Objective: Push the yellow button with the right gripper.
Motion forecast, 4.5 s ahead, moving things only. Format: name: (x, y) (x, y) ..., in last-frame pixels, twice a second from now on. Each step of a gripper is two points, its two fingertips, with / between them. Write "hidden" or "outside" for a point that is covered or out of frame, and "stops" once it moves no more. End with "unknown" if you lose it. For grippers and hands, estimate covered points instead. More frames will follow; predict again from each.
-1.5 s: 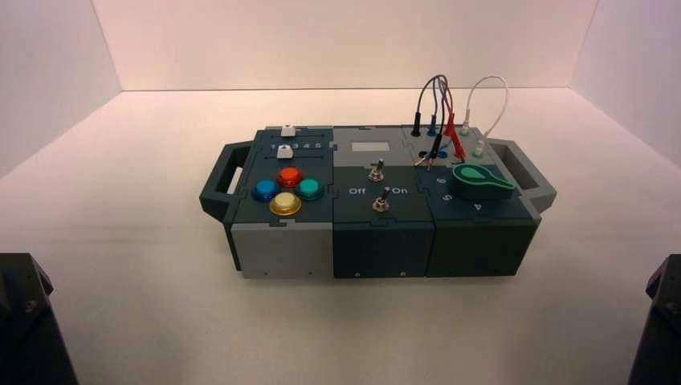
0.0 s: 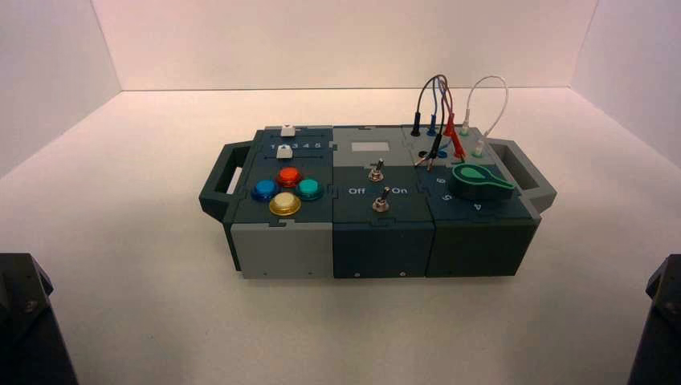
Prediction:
robot's left gripper: outside outside (162, 19)/(162, 19) (170, 26)/(170, 26) (179, 41)/(179, 41) (194, 48)/(194, 48) stops
robot's right gripper: outside outside outside (403, 23)/(403, 23) (358, 64)/(359, 64) (314, 112)/(315, 112) (301, 150)/(301, 150) (289, 177)/(289, 177) (288, 201)/(288, 201) (288, 204)/(288, 204)

